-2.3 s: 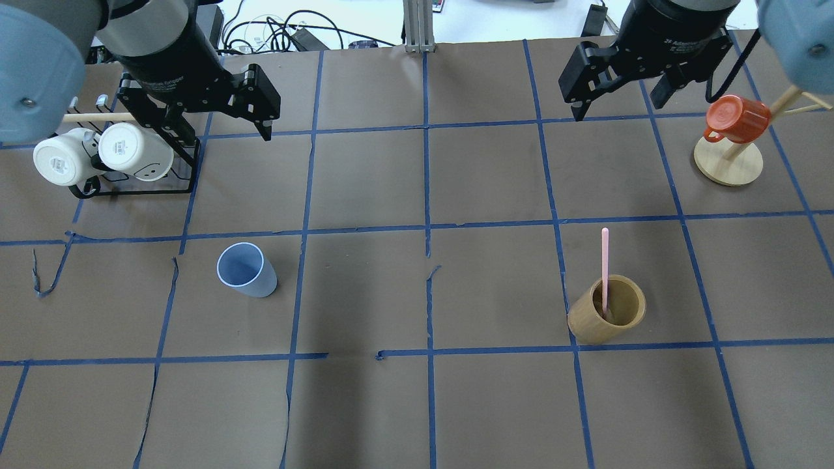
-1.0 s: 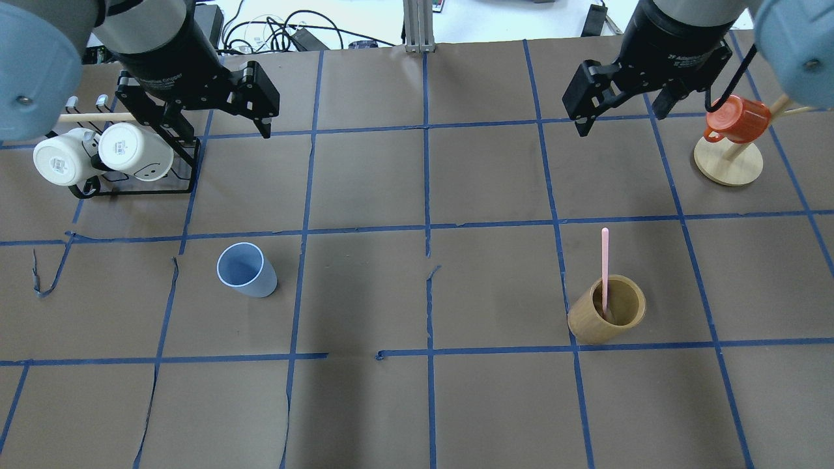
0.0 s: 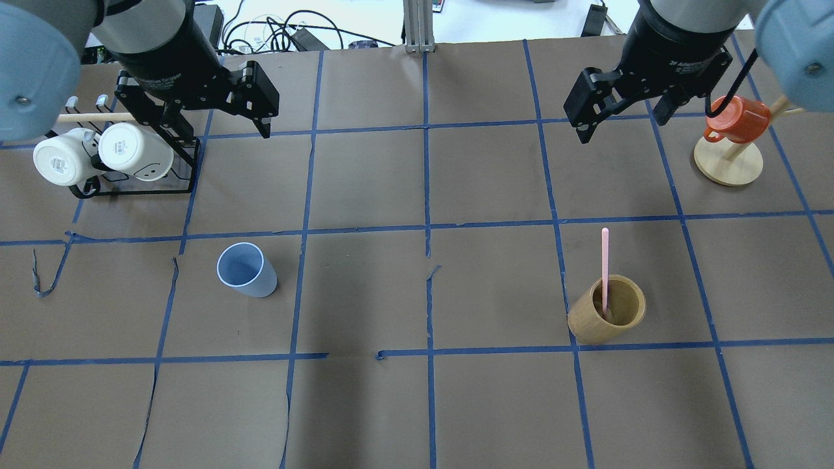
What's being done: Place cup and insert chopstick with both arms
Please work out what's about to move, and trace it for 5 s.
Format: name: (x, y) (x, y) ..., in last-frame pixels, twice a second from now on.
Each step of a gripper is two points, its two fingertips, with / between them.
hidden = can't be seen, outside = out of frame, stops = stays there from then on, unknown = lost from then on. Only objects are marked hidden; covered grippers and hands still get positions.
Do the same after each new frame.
light blue cup: (248, 270) (248, 270) (248, 270) (248, 270) (247, 269) (246, 262) (279, 230) (358, 234) (415, 271) (435, 280) (435, 280)
pink chopstick: (605, 276) (605, 276) (605, 276) (605, 276) (605, 276) (605, 276) (606, 281) (606, 278) (611, 248) (616, 223) (580, 177)
robot's left gripper: (194, 137)/(265, 132) (195, 139)/(265, 134) (217, 190)/(280, 185) (233, 249)/(285, 254) (248, 275)/(280, 280) (263, 269)/(266, 269) (297, 225)/(300, 225) (396, 229)/(398, 229) (440, 267)/(443, 266) (427, 269)/(459, 262) (375, 214)/(434, 204)
robot's right gripper: (585, 136)/(655, 121) (584, 138)/(653, 124) (581, 202)/(645, 187) (584, 242)/(643, 226) (581, 259)/(636, 242) (582, 262)/(629, 247) (601, 255)/(611, 252) (604, 241)/(609, 239) (608, 209)/(614, 207) (614, 168)/(620, 166) (588, 127)/(594, 126)

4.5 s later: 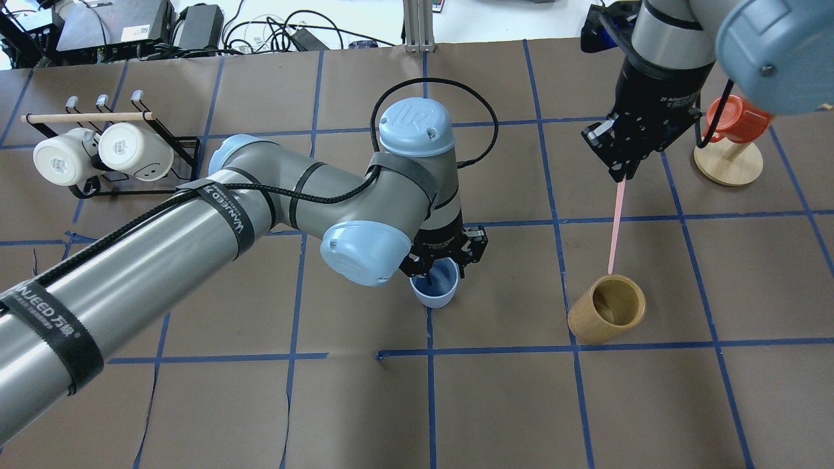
pink chopstick: (616, 223) (578, 175) (521, 186) (473, 218) (433, 246) (437, 254) (440, 257) (431, 252) (424, 248) stops
robot's left gripper: (426, 268)/(459, 260) (373, 213)/(432, 203) (251, 177)/(318, 173) (205, 167)/(275, 166) (199, 162)/(268, 160) stops
robot's right gripper: (613, 166)/(620, 165) (587, 127)/(593, 125) (526, 144)/(532, 142) (447, 189)/(453, 188) (431, 215)/(437, 214) (435, 224)/(440, 223) (439, 239)/(444, 238) (423, 228)/(459, 219) (465, 186)/(512, 177) (546, 151)/(601, 145) (553, 137)/(621, 131)

